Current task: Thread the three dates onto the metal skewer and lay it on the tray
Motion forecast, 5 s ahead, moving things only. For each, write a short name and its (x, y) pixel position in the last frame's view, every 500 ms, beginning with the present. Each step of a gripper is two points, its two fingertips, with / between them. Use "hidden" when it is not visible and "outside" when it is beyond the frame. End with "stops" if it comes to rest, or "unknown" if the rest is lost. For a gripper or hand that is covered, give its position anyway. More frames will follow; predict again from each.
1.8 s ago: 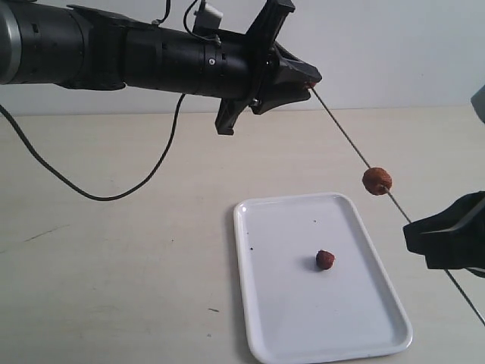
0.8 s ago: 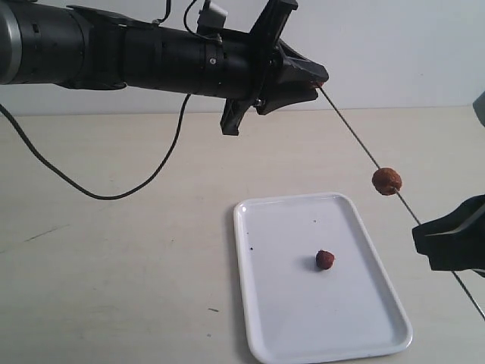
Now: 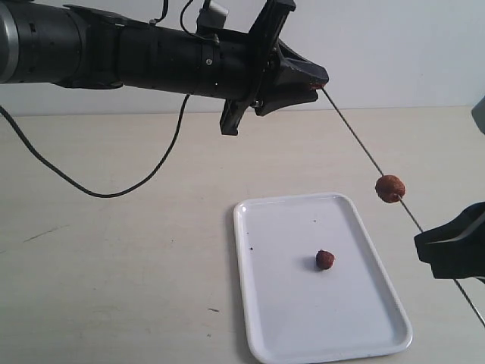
thin metal skewer: (407, 210) (404, 209) (382, 178) (359, 147) (353, 139) (352, 136) (352, 129) (393, 98) (434, 102) (457, 123) (455, 124)
reddish-brown date: (390, 189) (383, 182) (362, 153) (340, 123) (335, 118) (335, 118) (336, 112) (380, 87) (424, 94) (450, 116) (448, 118)
reddish-brown date: (315, 82) (316, 81) (318, 90) (321, 98) (320, 100) (319, 101) (320, 96) (360, 69) (402, 75) (427, 98) (425, 100)
robot's left gripper: (319, 93)/(331, 74) (323, 94)/(335, 75) (327, 102)/(340, 84) (326, 108)/(339, 92) (326, 109)/(339, 95) (322, 112)/(344, 92) (320, 114)/(346, 97) (326, 120)/(350, 110) (311, 165)/(332, 168) (321, 209)/(341, 257) (327, 235)/(325, 290)
robot's right gripper: (418, 249)/(420, 249) (409, 241)/(410, 241) (393, 213)/(395, 212) (359, 159)/(360, 159) (354, 159)/(356, 159) (354, 159)/(356, 159) (356, 155)/(358, 154) (386, 124)/(388, 124) (464, 130)/(466, 130) (473, 148)/(475, 148) (470, 150)/(472, 150)

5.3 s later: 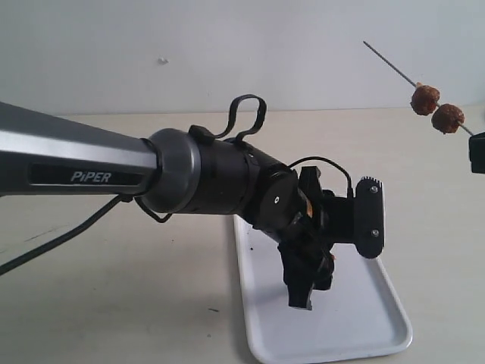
thin metal skewer: (455, 124) (454, 124) (452, 124) (449, 124) (449, 124) (449, 123) (449, 121) (449, 121) (446, 130) (435, 162) (427, 182)
reddish-brown date: (448, 118) (446, 119) (445, 120) (442, 120) (441, 119) (441, 118) (441, 117) (441, 117) (438, 126) (427, 158) (419, 180)
reddish-brown date: (425, 100) (424, 100) (422, 101) (419, 101) (418, 101) (418, 99) (418, 98) (418, 98) (415, 107) (402, 140) (394, 160)
small dark red date: (325, 260) hidden hidden hidden hidden hidden hidden hidden hidden hidden (319, 62)
robot's left gripper: (332, 230)/(329, 284) (332, 222)/(326, 269) (329, 225)/(312, 273) (333, 228)/(318, 277) (341, 235)/(325, 284) (332, 244)/(322, 278) (329, 253)/(323, 273) (326, 207)/(328, 230) (248, 121)/(267, 127) (286, 109)/(307, 101) (334, 61)/(356, 44)
robot's right gripper: (470, 150)/(472, 150) (470, 150)/(472, 150) (467, 152)/(469, 151) (465, 152)/(466, 152) (465, 152)/(466, 152) (464, 151)/(466, 151) (464, 150)/(466, 150) (464, 150)/(466, 150) (465, 156)/(467, 156) (453, 192)/(455, 192) (443, 210)/(444, 210)

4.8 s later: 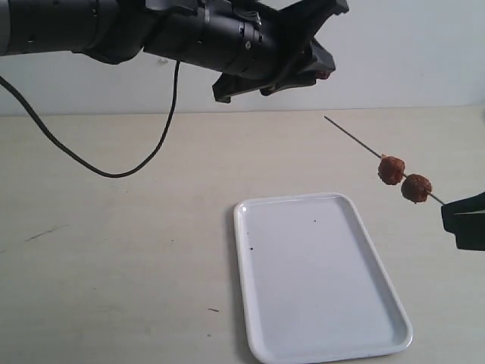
thin metal skewer: (425, 192) (430, 168) (429, 151) (424, 145) (424, 140) (424, 145) (424, 145) (424, 142) (424, 136) (413, 116) (396, 96)
reddish-brown date: (416, 188) (424, 167) (425, 151) (420, 145) (420, 138) (421, 145) (421, 145) (421, 141) (419, 136) (407, 115) (389, 94)
reddish-brown date: (391, 170) (397, 146) (397, 128) (391, 121) (392, 113) (393, 121) (393, 121) (393, 118) (391, 113) (381, 95) (365, 76)
small dark red date: (321, 71) (317, 49) (313, 40) (313, 45) (315, 39) (314, 38) (313, 39) (312, 41) (313, 42) (323, 43) (332, 44)
robot's left gripper: (320, 74)/(340, 59) (317, 51)/(336, 33) (308, 49)/(325, 30) (314, 56)/(330, 36) (312, 44)/(329, 24) (310, 43)/(327, 22) (309, 44)/(326, 24) (307, 46)/(325, 28) (312, 49)/(330, 30) (325, 49)/(343, 28) (331, 52)/(349, 31)
robot's right gripper: (443, 219)/(444, 219) (458, 192)/(460, 192) (449, 191)/(450, 191) (448, 178)/(449, 178) (447, 179)/(449, 179) (448, 183)/(449, 183) (448, 183)/(449, 183) (448, 179)/(449, 179) (448, 175)/(449, 175) (431, 155)/(432, 155) (406, 129)/(408, 129)

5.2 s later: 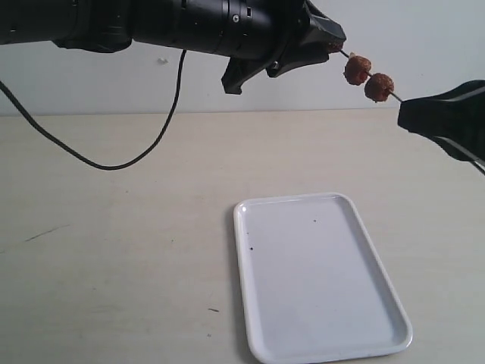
thin metal skewer: (386, 90) (382, 90) (380, 110) (375, 137) (371, 164) (317, 209) (314, 232) (319, 251) (313, 261) (317, 268) (321, 271)
reddish-brown date: (379, 87) (372, 85) (372, 106) (368, 133) (365, 159) (312, 204) (311, 228) (315, 246) (309, 254) (314, 258) (319, 259)
reddish-brown date: (357, 70) (355, 70) (352, 92) (349, 117) (346, 142) (299, 189) (302, 213) (307, 231) (301, 237) (305, 238) (309, 237)
small dark red date: (333, 45) (341, 56) (333, 77) (332, 100) (330, 124) (287, 173) (292, 197) (298, 215) (293, 218) (300, 221) (306, 221)
robot's left gripper: (331, 51)/(350, 31) (336, 55)/(355, 36) (315, 88)/(316, 88) (228, 97)/(228, 97) (156, 153)/(156, 153) (150, 162)/(150, 163) (116, 178)/(117, 178) (115, 172)/(116, 172) (116, 171)/(117, 172) (117, 171)/(117, 171) (145, 206)/(146, 207)
robot's right gripper: (401, 114)/(403, 115) (388, 107)/(390, 108) (391, 130)/(392, 130) (401, 172)/(403, 172) (380, 187)/(381, 187) (323, 231)/(324, 231) (326, 254)/(328, 254) (327, 269)/(329, 269) (318, 272)/(333, 269) (308, 278)/(339, 272) (321, 202)/(322, 202)

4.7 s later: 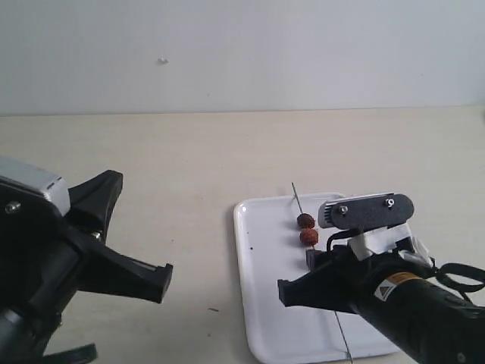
robot's left gripper: (121, 182)/(122, 183) (131, 241)/(132, 241) (101, 270)/(102, 271) (101, 271)/(102, 271) (101, 271)/(102, 271) (101, 271)/(102, 271) (101, 271)/(102, 271) (52, 212)/(53, 212) (44, 171)/(45, 171) outside outside
robot's right gripper: (307, 258)/(335, 253) (335, 163)/(336, 163) (371, 112)/(372, 112) outside outside outside stops

